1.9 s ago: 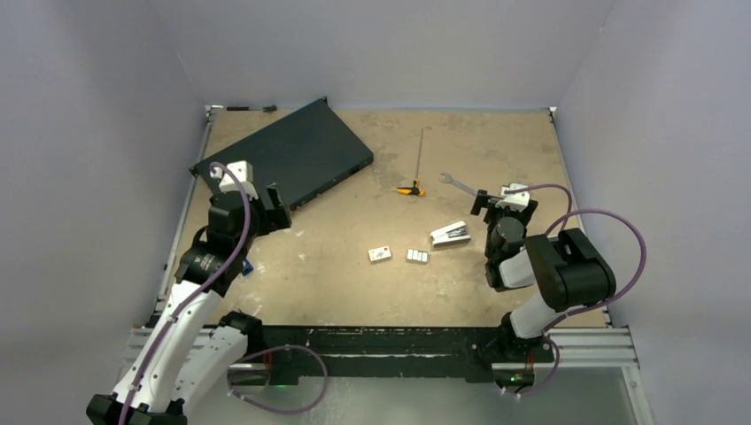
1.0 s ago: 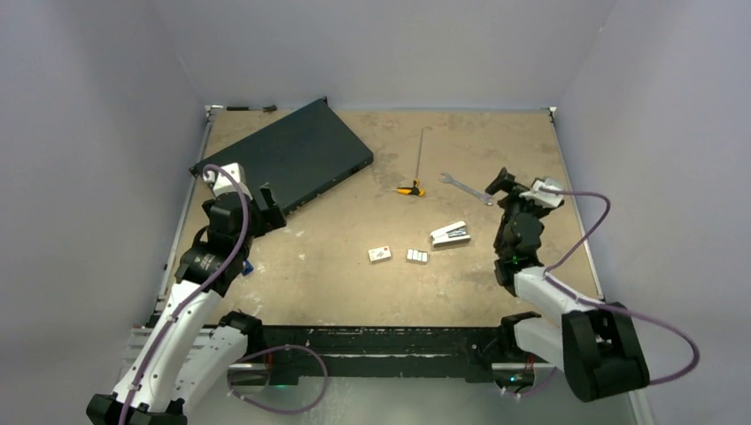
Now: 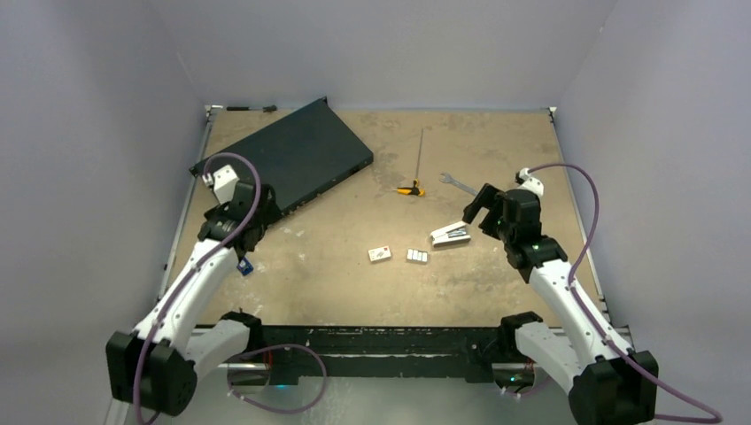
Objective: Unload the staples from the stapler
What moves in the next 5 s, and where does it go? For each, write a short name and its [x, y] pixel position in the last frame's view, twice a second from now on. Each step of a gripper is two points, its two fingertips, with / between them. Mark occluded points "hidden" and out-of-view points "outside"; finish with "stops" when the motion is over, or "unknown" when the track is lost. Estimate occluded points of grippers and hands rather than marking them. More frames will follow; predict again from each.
blue and black stapler: [236, 257] [236, 257] [236, 257] [236, 257] [236, 257] [236, 257] [237, 255] [242, 255] [292, 268] hidden hidden
robot's left gripper: [235, 231]/[266, 212] [214, 248]/[237, 226] [213, 250]/[233, 228] [218, 254]/[237, 231] [226, 266]/[248, 243] [227, 262]/[245, 244] [227, 254]/[234, 247] [229, 251]/[234, 245] [282, 256]/[290, 253] [352, 279]/[360, 280] [352, 273]/[359, 276]
robot's right gripper: [467, 209]/[496, 222] [458, 215]/[486, 226] [453, 218]/[482, 228] [452, 216]/[479, 226] [447, 215]/[474, 225] [444, 215]/[472, 225] [442, 216]/[469, 225] [439, 216]/[465, 224] [438, 215]/[465, 223] [440, 216]/[466, 223] [429, 227]/[451, 229]

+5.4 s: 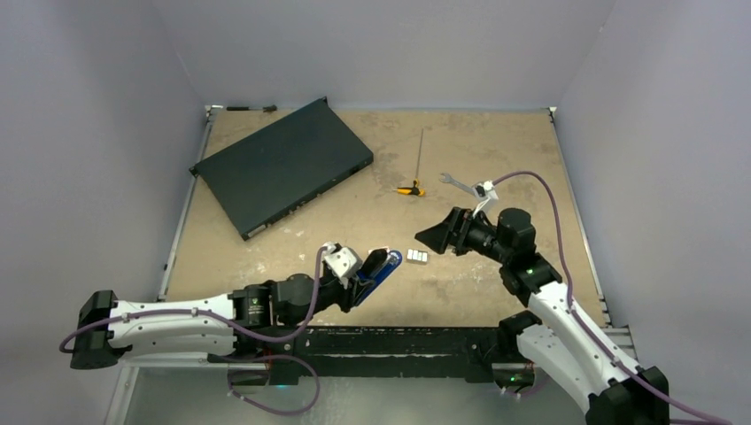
blue and black stapler: [374, 274] [379, 275] [380, 275] [379, 275] [378, 272] [375, 271] [372, 269] [369, 268] [361, 266] [353, 265] [348, 265]
robot's left gripper: [369, 272]/[375, 278] [375, 272]/[380, 279] [377, 274]/[382, 281] [377, 272]/[382, 279] [377, 266]/[382, 273] [375, 259]/[381, 266] [373, 257]/[378, 263] [371, 251]/[375, 258] [365, 245]/[370, 251] [360, 240]/[365, 246] [352, 235]/[358, 240]
robot's right gripper: [417, 234]/[434, 233] [414, 247]/[429, 243] [403, 259]/[417, 254] [401, 257]/[413, 254] [399, 257]/[410, 254] [397, 262]/[408, 259] [394, 268]/[405, 265] [386, 275]/[396, 272] [380, 287]/[391, 284] [372, 300]/[384, 297] [365, 304]/[378, 301]

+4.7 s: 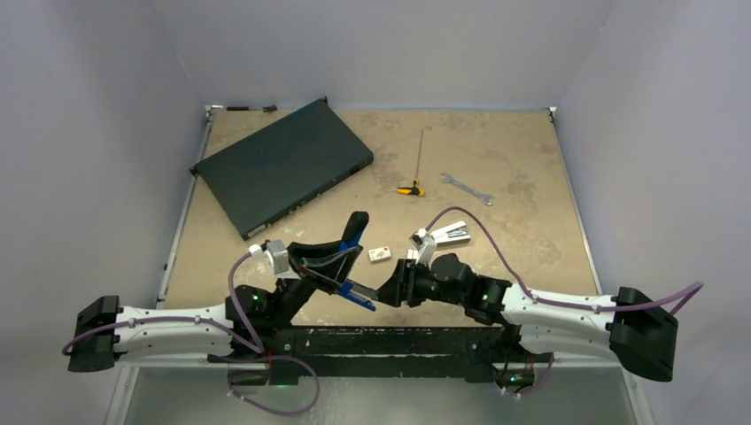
blue and black stapler: [351, 264] [345, 265] [338, 265] [335, 260] [333, 262] [330, 253] [336, 243] [344, 235] [348, 242] [350, 244] [351, 247]
robot's left gripper: [355, 238]/[360, 244] [351, 233]/[356, 238] [344, 233]/[350, 238] [335, 238]/[342, 242] [337, 243]/[345, 247] [333, 230]/[341, 233] [333, 224]/[342, 225] [346, 228]/[353, 230] [349, 233]/[356, 236] [350, 236]/[357, 239] [354, 239]/[361, 242]
robot's right gripper: [372, 296]/[384, 294] [357, 312]/[370, 309] [351, 312]/[366, 309] [363, 303]/[380, 303] [375, 294]/[396, 293] [359, 287]/[376, 264] [353, 286]/[367, 262] [376, 280]/[391, 259] [370, 286]/[386, 259] [359, 264]/[370, 241] [355, 264]/[362, 244]

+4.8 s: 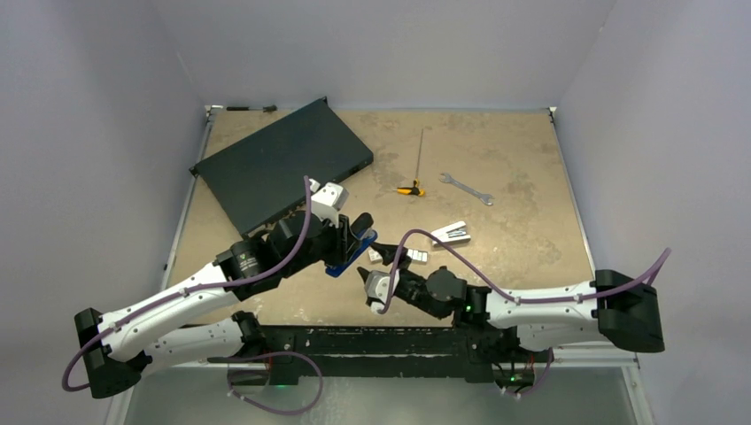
blue and black stapler: [352, 247] [350, 249] [341, 245] [330, 240] [324, 242] [326, 237] [333, 225] [331, 229] [340, 235] [348, 249] [349, 270]
robot's left gripper: [353, 238]/[360, 241] [352, 242]/[359, 245] [347, 242]/[354, 244] [339, 222]/[347, 224] [326, 216]/[334, 216] [331, 207]/[339, 208] [335, 202]/[342, 203] [325, 209]/[332, 210] [331, 211]/[337, 215] [344, 234]/[349, 241] [346, 255]/[348, 265]
robot's right gripper: [357, 267]/[366, 243] [352, 263]/[357, 249] [349, 254]/[350, 249] [337, 265]/[337, 265] [325, 283]/[325, 283] [330, 275]/[330, 274] [346, 252]/[346, 251] [353, 247]/[353, 247] [348, 255]/[355, 246] [360, 248]/[376, 210] [352, 286]/[350, 251]

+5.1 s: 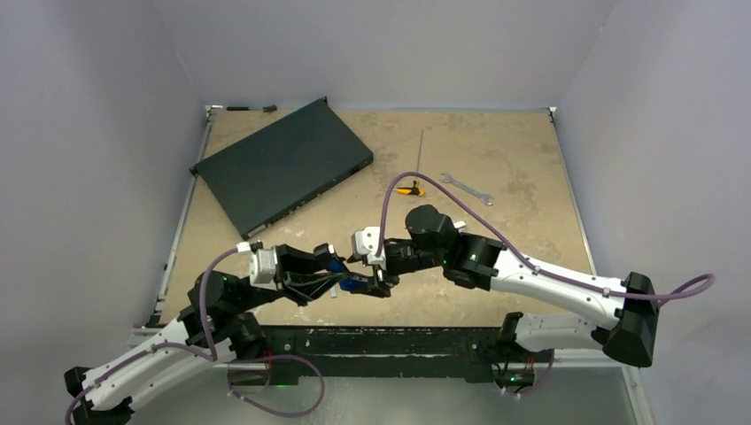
blue and black stapler: [349, 275] [343, 275] [335, 275] [340, 254] [363, 207] [388, 171] [390, 174] [393, 174] [422, 175] [412, 177] [400, 176]
yellow T-handle driver: [415, 174] [415, 174] [415, 174] [415, 174] [415, 174] [415, 174] [415, 174] [421, 173] [439, 170] stops
robot's left gripper: [347, 260]/[349, 270] [345, 264]/[347, 274] [330, 256]/[333, 268] [308, 226]/[327, 255] [283, 220]/[311, 224] [268, 226]/[304, 224] [259, 229]/[294, 226] stops
robot's right gripper: [350, 289]/[347, 262] [350, 285]/[349, 280] [348, 281]/[348, 274] [355, 269]/[356, 262] [368, 208]/[373, 204] [382, 171]/[388, 171] [390, 173]/[395, 173] [389, 178]/[394, 178] [423, 178]/[428, 178] [411, 179]/[416, 179] [399, 179]/[404, 178]

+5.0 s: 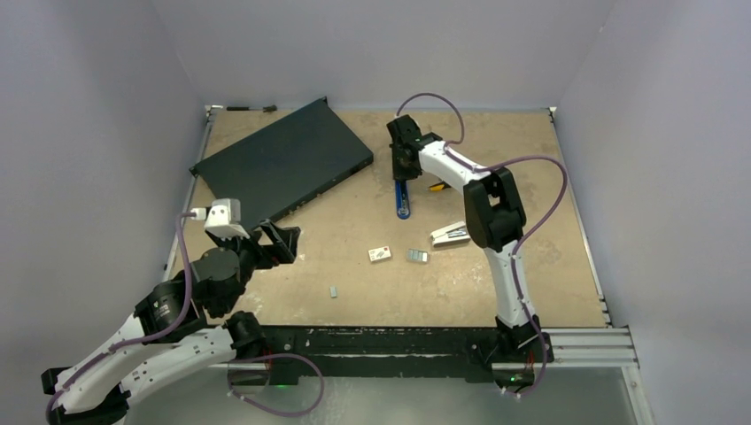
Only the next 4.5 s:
blue and black stapler: [399, 176] [387, 176] stops
robot's left gripper: [263, 230]/[298, 227] [263, 230]/[298, 227] [264, 230]/[299, 228] [320, 228]/[354, 237] [352, 228]/[381, 240] [351, 230]/[379, 242] [354, 230]/[382, 242] [391, 228]/[420, 235] [423, 226]/[446, 232] [437, 231]/[446, 234]
robot's right gripper: [398, 178]/[403, 178] [378, 178]/[392, 178] [419, 188]/[445, 192] [450, 214]/[476, 228] [461, 225]/[474, 234] [462, 232]/[469, 237] [465, 233]/[465, 233] [464, 226]/[464, 226] [456, 220]/[456, 220] [452, 219]/[453, 220]

